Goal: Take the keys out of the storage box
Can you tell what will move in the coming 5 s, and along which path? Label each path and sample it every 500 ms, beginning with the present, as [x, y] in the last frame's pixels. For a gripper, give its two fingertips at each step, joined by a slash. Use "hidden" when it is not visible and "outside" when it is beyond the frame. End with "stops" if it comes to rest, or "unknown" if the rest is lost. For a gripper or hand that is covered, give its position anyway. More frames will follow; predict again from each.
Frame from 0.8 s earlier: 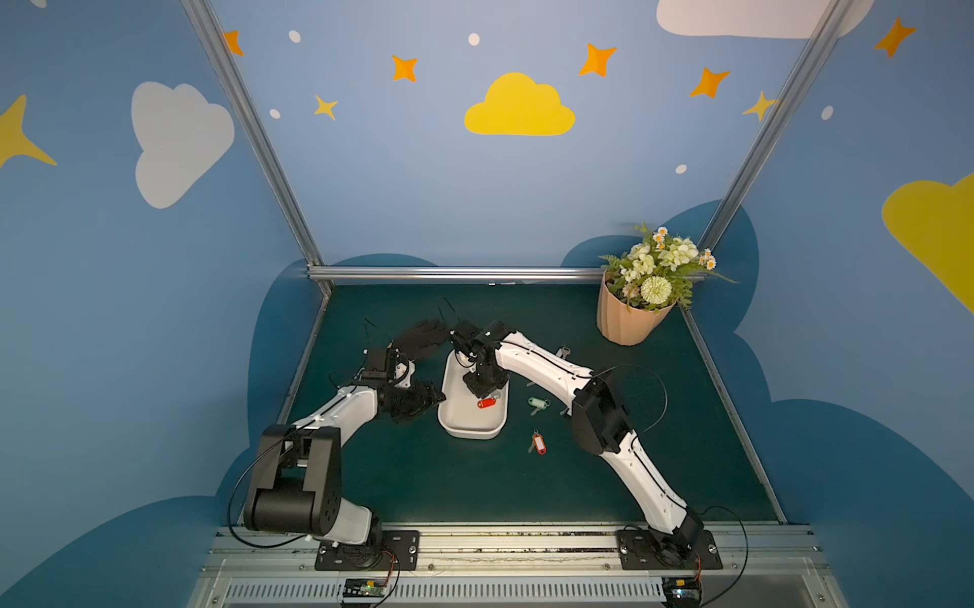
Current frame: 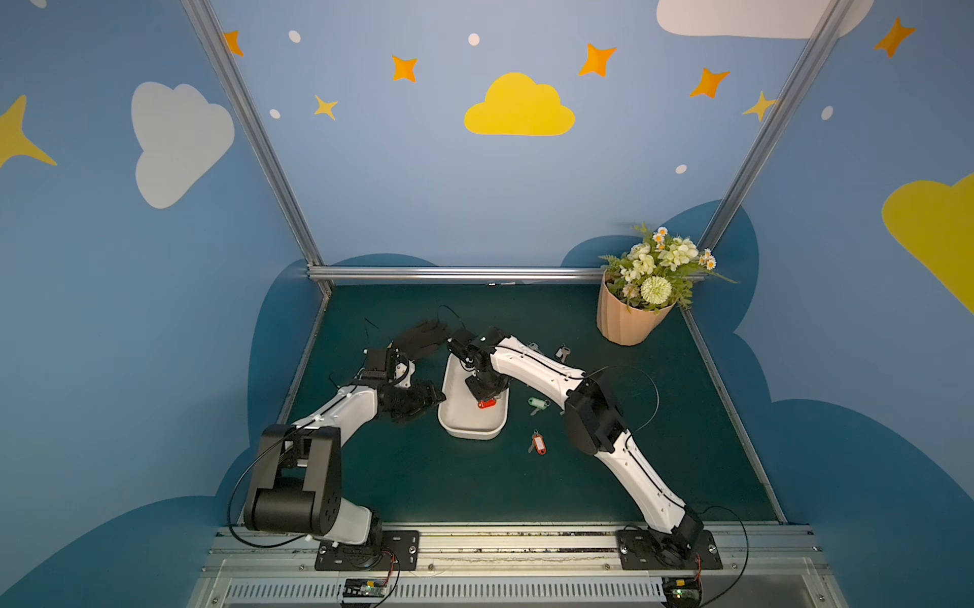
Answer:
key with red tag: [489, 401] [489, 403] [489, 404] [507, 401] [525, 398] hidden [587, 453] stops
left gripper: [446, 395]/[443, 398] [443, 395]/[440, 398] [441, 394]/[438, 397] [440, 385]/[437, 390] [439, 377]/[436, 383] [434, 368]/[431, 376] [427, 374]/[426, 383] [424, 374]/[423, 384] [412, 377]/[413, 387] [401, 379]/[403, 390] [396, 380]/[399, 393]
right gripper: [485, 401]/[499, 395] [485, 403]/[499, 397] [490, 403]/[496, 400] [507, 397]/[513, 395] [524, 391]/[529, 391] [567, 416]/[572, 415] [581, 446]/[587, 444] [572, 438]/[584, 434] [592, 410]/[598, 414] [613, 382]/[612, 395] [632, 372]/[627, 389]

